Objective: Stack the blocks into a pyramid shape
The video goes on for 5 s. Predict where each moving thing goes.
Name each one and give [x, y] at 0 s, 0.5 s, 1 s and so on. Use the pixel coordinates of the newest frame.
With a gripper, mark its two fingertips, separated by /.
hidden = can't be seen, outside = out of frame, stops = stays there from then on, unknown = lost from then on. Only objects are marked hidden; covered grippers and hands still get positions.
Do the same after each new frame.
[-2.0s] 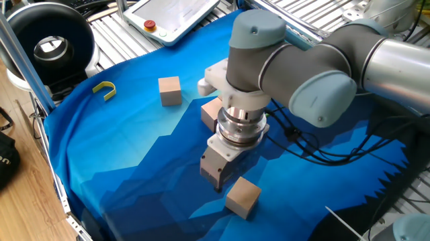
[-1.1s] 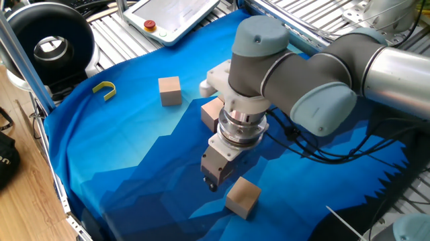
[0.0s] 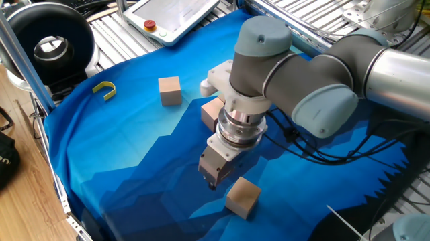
wooden cube block: [243, 198] [243, 198] [243, 198] [243, 198] [243, 199] [243, 199] [243, 199] [245, 198] [236, 174] [220, 173] [215, 162]
gripper: [212, 185]/[238, 163] [221, 193]/[247, 171] [227, 199]/[252, 177] [233, 203]/[251, 185] [234, 204]/[252, 185] [228, 200]/[247, 183] [231, 198]/[244, 186] [238, 195]/[242, 191] [237, 180]/[239, 178] [235, 137]/[237, 135] [232, 121]/[235, 120]

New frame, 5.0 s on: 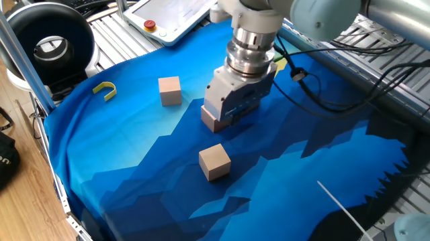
gripper: [231, 121]/[234, 120] [222, 127]/[224, 126] [214, 134]/[216, 133] [219, 135]/[222, 134] [224, 137]/[227, 135] [218, 133]/[220, 131] [211, 140]/[214, 139] [212, 150]/[214, 149] [197, 147]/[217, 142] [192, 146]/[226, 138] [194, 150]/[227, 142]

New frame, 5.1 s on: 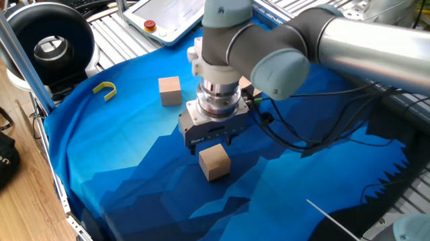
wooden cube block: [215, 162] [215, 162] [215, 163] [214, 165] [214, 164] [218, 141] [223, 118] [224, 112] [225, 109] [226, 106] [223, 101]
gripper: [194, 151]/[227, 143] [199, 158]/[224, 151] [199, 161]/[224, 155] [208, 162]/[216, 160] [212, 159]/[215, 158] [212, 136]/[215, 136] [220, 113]/[222, 111] [222, 102]/[224, 101] [224, 100]/[226, 99] [224, 101]/[226, 100] [221, 96]/[223, 95]

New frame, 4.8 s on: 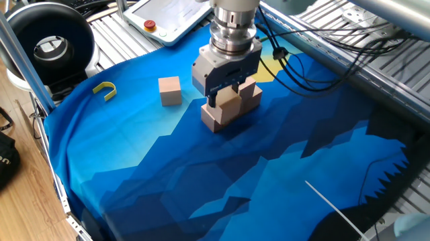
wooden cube block: [224, 104] [222, 97] [222, 97] [223, 98] [221, 94] [215, 86] [216, 85] [215, 86] [216, 90] stops
gripper: [222, 99]/[224, 98] [219, 91]/[221, 90] [220, 92]/[222, 91] [222, 92]/[224, 91] [219, 87]/[222, 86] [212, 79]/[215, 78] [215, 79]/[217, 78] [214, 81]/[216, 80] [214, 84]/[217, 83] stops

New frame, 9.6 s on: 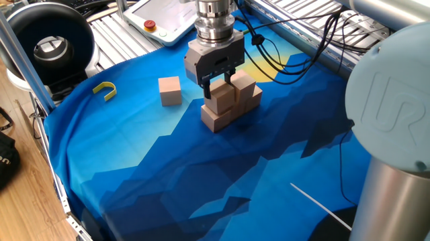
gripper: [211, 94]/[225, 88] [207, 96]/[228, 86] [207, 95]/[228, 86] [206, 93]/[227, 84] [211, 82]/[226, 75] [205, 80]/[207, 79] [193, 91]/[195, 90] [194, 98]/[196, 97] [199, 101]/[201, 100] [204, 101]/[207, 100] [207, 101]/[209, 100]

